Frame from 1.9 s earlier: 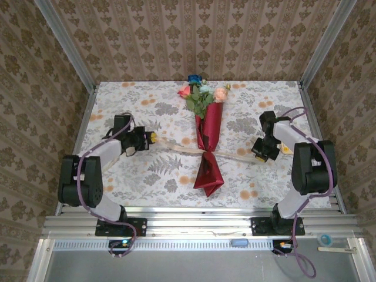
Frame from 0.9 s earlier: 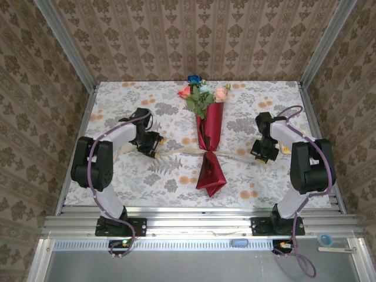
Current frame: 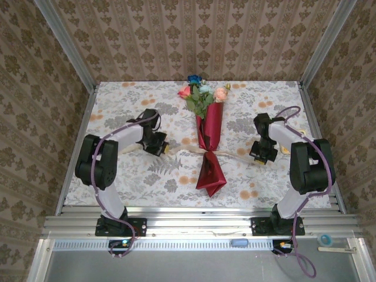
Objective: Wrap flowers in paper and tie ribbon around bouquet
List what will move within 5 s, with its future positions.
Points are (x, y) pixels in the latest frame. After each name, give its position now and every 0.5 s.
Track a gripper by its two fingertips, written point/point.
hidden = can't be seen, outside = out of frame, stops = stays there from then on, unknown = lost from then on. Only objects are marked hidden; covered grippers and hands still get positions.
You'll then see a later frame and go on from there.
cream ribbon: (199, 150) (203, 149) (207, 148) (208, 150) (208, 150) (208, 150) (211, 147) (209, 137) (202, 129) (187, 142) (185, 157)
robot's left gripper: (167, 150)/(167, 150) (190, 133)/(190, 133) (180, 124)/(180, 123) (189, 133)/(189, 132) (191, 133)/(191, 133) (189, 131)/(189, 130) (199, 126)/(199, 126) (216, 140)/(216, 140) (214, 152)/(214, 152) stops
robot's right gripper: (260, 162)/(260, 162) (250, 165)/(250, 165) (237, 164)/(245, 166) (273, 128)/(281, 132) (271, 123)/(277, 126) (268, 127)/(268, 127) (259, 106)/(260, 106) (217, 93)/(218, 93) (186, 83)/(186, 84) (150, 135)/(152, 135) (157, 123)/(166, 123)

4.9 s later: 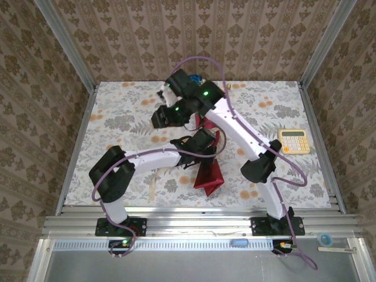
cream ribbon: (184, 157) (188, 155) (188, 154) (188, 152) (188, 151) (188, 151) (189, 150) (190, 149) (194, 148) (198, 147) (200, 147)
robot's left gripper: (212, 154)/(212, 154) (204, 141)/(204, 141) (196, 128)/(196, 128) (193, 123)/(193, 123) (192, 125)/(192, 125) (191, 125)/(191, 125) (192, 125)/(192, 124) (197, 125)/(197, 125) (198, 125)/(198, 125) (192, 128)/(192, 128) (186, 137)/(186, 136)
robot's right gripper: (155, 126)/(164, 125) (213, 105)/(221, 108) (191, 147)/(198, 149) (180, 156)/(188, 158) (175, 154)/(184, 155) (181, 156)/(181, 156) (174, 149)/(175, 149) (170, 148)/(170, 148) (209, 146)/(210, 146) (229, 141)/(229, 141) (234, 137)/(235, 137)

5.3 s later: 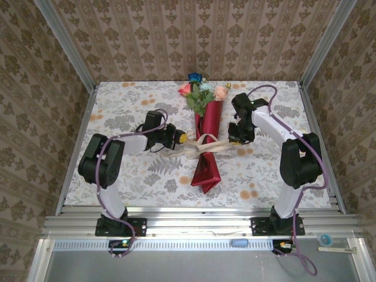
robot's left gripper: (186, 136)/(187, 136) (186, 135)/(186, 135) (182, 147)/(183, 139) (176, 149)/(177, 139) (196, 148)/(197, 138) (198, 153)/(200, 139) (198, 152)/(199, 137) (200, 148)/(201, 137) (202, 148)/(202, 140) (204, 147)/(204, 142) (205, 144)/(205, 144)
robot's right gripper: (233, 143)/(235, 143) (228, 138)/(235, 142) (210, 130)/(214, 137) (209, 132)/(211, 136) (211, 133)/(211, 133) (211, 136)/(212, 137) (209, 138)/(209, 139) (209, 142)/(209, 142) (210, 144)/(210, 144) (211, 146)/(211, 146) (211, 147)/(212, 148)

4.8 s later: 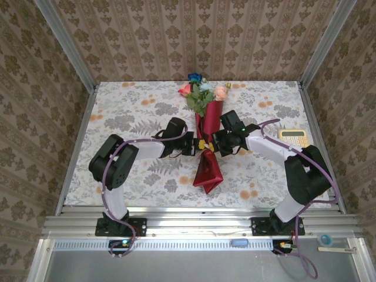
robot's left gripper: (205, 144)/(205, 144) (205, 141)/(205, 141) (204, 141)/(204, 141) (204, 141)/(204, 141) (204, 140)/(204, 140) (204, 140)/(204, 140) (204, 140)/(204, 140) (204, 140)/(204, 140) (204, 140)/(204, 140) (199, 144)/(198, 135) (193, 145)/(192, 133)
robot's right gripper: (211, 147)/(211, 147) (212, 149)/(212, 149) (211, 151)/(211, 151) (212, 148)/(214, 153) (213, 137)/(214, 142) (209, 138)/(210, 144) (210, 139)/(210, 146) (209, 142)/(209, 144) (211, 138)/(212, 138) stops

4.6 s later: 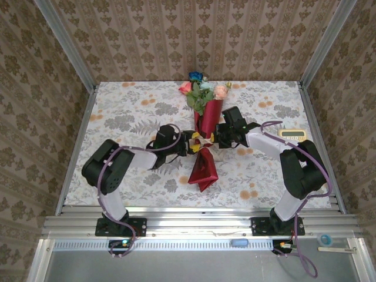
cream ribbon: (199, 147) (199, 147) (199, 147) (200, 147) (200, 146) (203, 147) stops
robot's left gripper: (199, 144)/(198, 135) (193, 145)/(192, 133) (196, 141)/(196, 133) (197, 138)/(197, 138) (194, 143)/(194, 143) stops
robot's right gripper: (213, 137)/(213, 138) (213, 137)/(213, 138) (213, 137)/(213, 138) (213, 137)/(213, 137) (218, 134)/(218, 135) (229, 133)/(229, 133) (241, 138)/(241, 139) (247, 138)/(247, 138) (249, 135)/(249, 136) (235, 137)/(235, 145) (227, 137)/(227, 140)

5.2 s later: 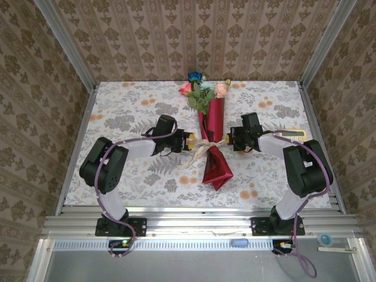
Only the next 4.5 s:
robot's left gripper: (193, 144)/(194, 138) (202, 147)/(203, 136) (201, 142)/(201, 142) (196, 144)/(196, 144) (195, 145)/(195, 145) (195, 145)/(195, 145) (195, 145)/(195, 145) (183, 138)/(185, 118) (122, 127)/(136, 110) (104, 153)/(125, 148)
robot's right gripper: (227, 138)/(227, 139) (227, 138)/(227, 139) (229, 139)/(229, 139) (234, 137)/(234, 137) (238, 138)/(238, 138) (241, 138)/(241, 139) (244, 139)/(244, 139) (251, 112)/(256, 132) (273, 120)/(291, 135) (259, 144)/(280, 147)

